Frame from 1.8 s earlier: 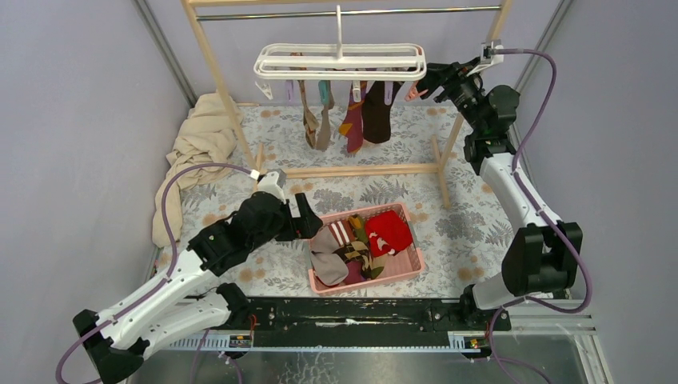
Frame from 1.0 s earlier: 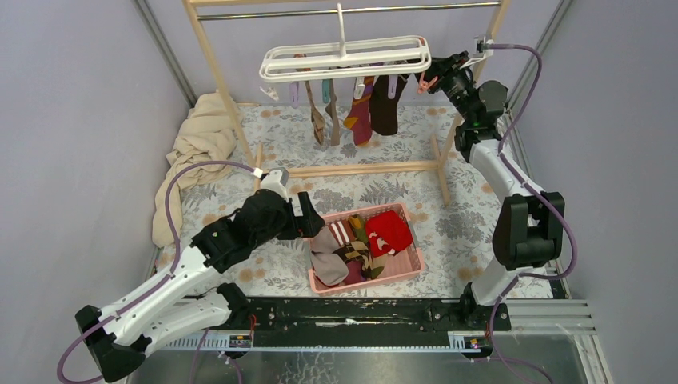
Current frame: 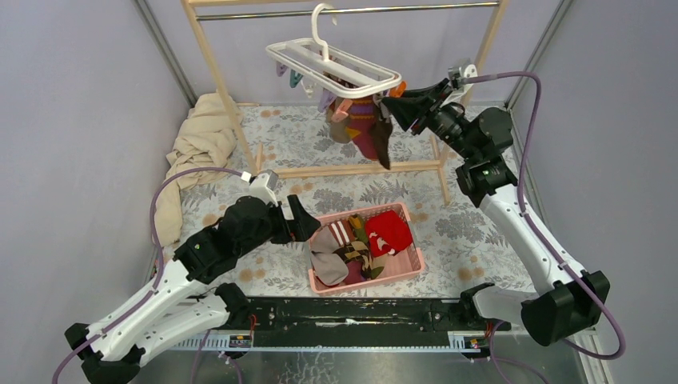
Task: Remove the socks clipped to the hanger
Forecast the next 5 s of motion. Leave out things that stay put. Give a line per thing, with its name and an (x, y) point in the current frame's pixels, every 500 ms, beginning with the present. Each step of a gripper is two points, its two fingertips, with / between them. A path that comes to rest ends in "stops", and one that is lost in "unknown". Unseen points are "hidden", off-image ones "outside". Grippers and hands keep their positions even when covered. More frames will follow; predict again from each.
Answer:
white clip hanger: (332, 66) (308, 69) (301, 67) (291, 65) (291, 65) (291, 65) (287, 63) (279, 60) (286, 56) (310, 55) (320, 54)
tan argyle sock: (335, 111) (307, 117) (329, 98) (306, 106) (321, 93) (313, 94) (317, 93) (325, 91) (341, 92) (365, 98) (373, 109)
dark brown sock: (381, 136) (347, 146) (343, 148) (328, 147) (331, 148) (326, 149) (325, 150) (312, 152) (306, 142) stops
purple and maroon sock: (363, 127) (322, 133) (343, 134) (313, 128) (326, 133) (317, 131) (320, 133) (316, 134) (318, 129) (327, 130) (332, 134)
beige sock with striped cuff: (340, 122) (313, 120) (325, 122) (307, 116) (316, 115) (310, 114) (316, 112) (323, 106) (331, 102) (348, 109) (351, 108)
robot's left gripper: (294, 225)/(321, 225) (292, 227)/(319, 227) (290, 208)/(317, 208) (273, 156)/(301, 155) (263, 138)/(299, 135) (270, 114)/(292, 112) (264, 111)/(282, 109) (238, 104)/(257, 99) (224, 99)/(241, 92) (234, 95)/(250, 88) (238, 91)/(254, 85)
robot's right gripper: (384, 98)/(390, 92) (355, 111)/(362, 103) (338, 116)/(343, 109) (324, 123)/(328, 116) (323, 121)/(328, 115) (323, 122)/(328, 115) (326, 128)/(344, 103) (355, 103)/(376, 83) (349, 98)/(368, 81) (350, 79)/(371, 65) (352, 75)/(369, 64)

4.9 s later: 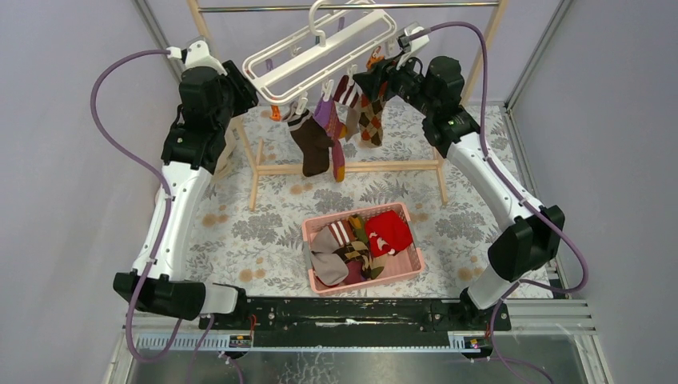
white clip hanger: (319, 54) (327, 51) (339, 49) (348, 53) (338, 50) (344, 47) (339, 51) (335, 55) stops
tan argyle sock: (372, 109) (381, 106) (389, 122) (396, 115) (381, 136) (391, 127) (388, 110) (383, 96) (376, 90) (371, 83) (373, 84)
dark brown sock: (310, 142) (311, 141) (317, 136) (322, 136) (301, 131) (311, 122) (319, 130) (330, 138) (358, 147) stops
purple and maroon sock: (332, 135) (332, 130) (340, 136) (343, 131) (330, 135) (336, 121) (340, 123) (346, 125) (363, 123) stops
beige sock with striped cuff: (350, 107) (358, 113) (368, 117) (366, 118) (352, 125) (365, 118) (364, 110) (363, 104) stops
robot's left gripper: (238, 91)/(254, 85) (243, 85)/(258, 79) (242, 79)/(266, 69) (237, 81)/(267, 69) (226, 84)/(258, 72) (227, 94)/(260, 83) (224, 116)/(256, 107) (236, 151)/(265, 146) (248, 164)/(275, 157) stops
robot's right gripper: (353, 75)/(371, 65) (347, 71)/(362, 60) (352, 78)/(360, 72) (358, 75)/(366, 70) (348, 84)/(355, 79) (343, 89)/(357, 80) (392, 118)/(418, 109) (395, 140)/(415, 137) (369, 129)/(387, 119) (362, 78)/(382, 71) (381, 84)/(402, 79)

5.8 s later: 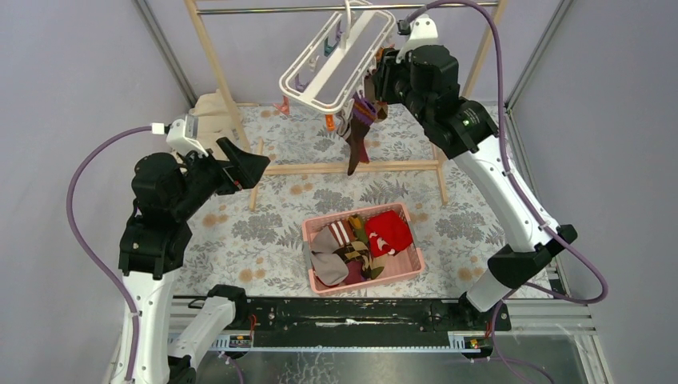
white clip hanger: (338, 58) (335, 54) (339, 47) (344, 47) (349, 49) (361, 53) (354, 51) (349, 48) stops
tan argyle sock: (379, 88) (378, 119) (371, 142) (366, 138) (366, 139) (357, 134) (367, 132) (377, 125) (386, 116) (384, 119) (381, 122)
dark brown sock: (355, 140) (301, 126) (294, 116) (295, 112) (307, 107) (317, 101) (303, 103) (302, 115) (306, 130) (305, 126) (304, 122)
purple and maroon sock: (361, 123) (321, 127) (315, 121) (316, 118) (324, 112) (324, 101) (320, 109) (323, 117) (328, 125) stops
beige sock with striped cuff: (369, 99) (351, 121) (342, 132) (343, 125) (340, 116) (339, 117) (343, 116) (349, 115) (356, 115) stops
robot's left gripper: (243, 164)/(271, 159) (242, 166)/(271, 161) (257, 106)/(283, 97) (275, 74)/(302, 63) (271, 54)/(301, 44) (269, 47)/(299, 36) (256, 67)/(287, 56) (264, 79)/(294, 69) (282, 82)/(312, 74) stops
robot's right gripper: (372, 76)/(385, 75) (289, 102)/(302, 96) (335, 93)/(355, 84) (406, 69)/(432, 66) (412, 91)/(435, 90) (415, 102)/(438, 100) (412, 105)/(435, 104) (413, 124)/(435, 123) stops

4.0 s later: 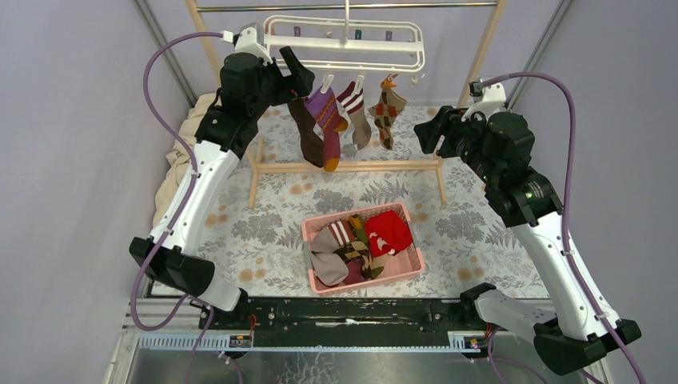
tan argyle sock: (387, 116) (384, 119) (381, 122) (391, 128) (392, 129) (390, 128) (388, 127) (390, 125) stops
robot's left gripper: (282, 82)/(312, 74) (281, 82)/(311, 73) (280, 81)/(310, 72) (274, 82)/(305, 73) (269, 98)/(300, 89) (267, 107)/(297, 98) (263, 122)/(292, 114) (264, 140)/(293, 134) (266, 151)/(294, 146) (268, 153)/(296, 148) (275, 175)/(299, 174)
robot's right gripper: (416, 126)/(438, 125) (415, 128)/(436, 127) (414, 129)/(436, 127) (413, 131)/(434, 130) (410, 137)/(432, 135) (404, 145)/(427, 143) (393, 152)/(414, 150) (369, 159)/(387, 156) (380, 152)/(400, 152) (375, 149)/(397, 147) (386, 140)/(387, 140)

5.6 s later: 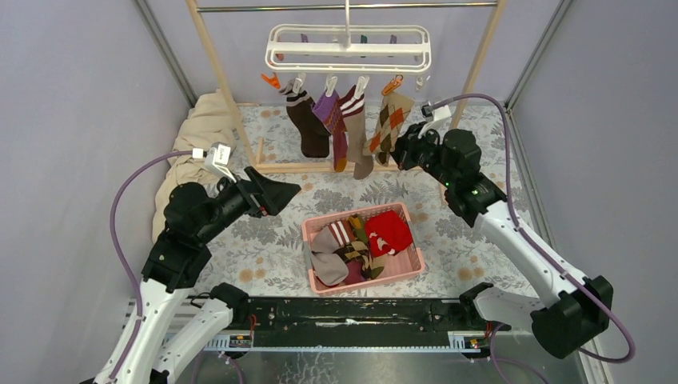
tan argyle sock: (390, 126) (392, 135) (390, 138) (388, 139) (388, 136) (386, 134) (366, 132) (361, 134) (361, 141) stops
dark brown sock: (308, 125) (305, 121) (307, 118) (301, 114) (301, 117) (303, 117) (301, 116) (301, 115) (301, 111) stops
beige sock with striped cuff: (357, 130) (360, 115) (356, 132) (358, 120) (357, 118) (355, 116) (353, 114) stops
robot's left gripper: (283, 188)/(303, 189) (287, 186)/(307, 187) (311, 155)/(333, 160) (350, 184)/(372, 196) (357, 172)/(379, 186) (364, 176)/(375, 183) (358, 174)/(360, 175) (352, 174)/(353, 175) (352, 181)/(354, 182) stops
robot's right gripper: (386, 142)/(386, 142) (394, 158)/(394, 158) (394, 164)/(394, 164) (382, 163)/(382, 163) (371, 167)/(371, 167) (369, 162)/(369, 162) (368, 161)/(370, 161) (385, 127)/(396, 124) (381, 102)/(393, 102) (379, 95)/(390, 93) (381, 88)/(389, 85)

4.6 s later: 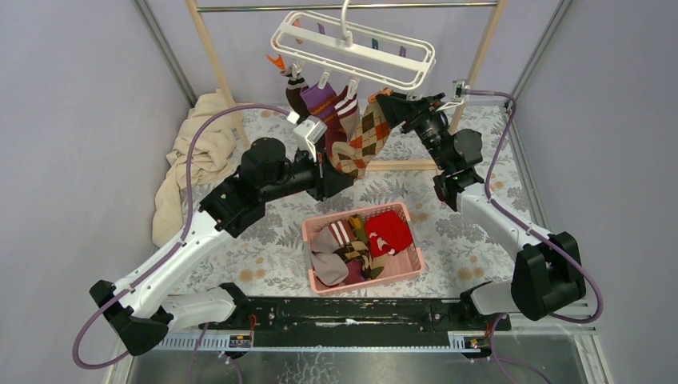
tan argyle sock: (362, 139) (362, 142) (337, 208) (347, 184) (347, 212) (367, 239) (373, 243) (378, 247) stops
dark brown sock: (300, 108) (300, 108) (300, 109) (305, 114) (302, 118) (313, 129) (311, 128) stops
purple and maroon sock: (325, 117) (324, 117) (327, 120) (329, 123) (330, 124) stops
beige sock with striped cuff: (349, 116) (349, 117) (353, 122) (354, 122) (356, 118) stops
robot's left gripper: (353, 182)/(354, 183) (353, 184)/(354, 185) (354, 185)/(355, 186) (350, 189)/(352, 190) (354, 208)/(356, 209) (380, 236)/(381, 237) (388, 243)/(397, 246) (374, 221)/(400, 231) (325, 217)/(349, 226) (307, 224)/(331, 229) (307, 223)/(333, 228)
robot's right gripper: (379, 94)/(391, 92) (382, 87)/(388, 85) (381, 87)/(389, 85) (380, 128)/(394, 127) (391, 170)/(411, 170) (406, 194)/(428, 195) (406, 206)/(428, 207) (396, 207)/(417, 205) (394, 211)/(416, 210) (389, 187)/(408, 188) (364, 171)/(388, 164)

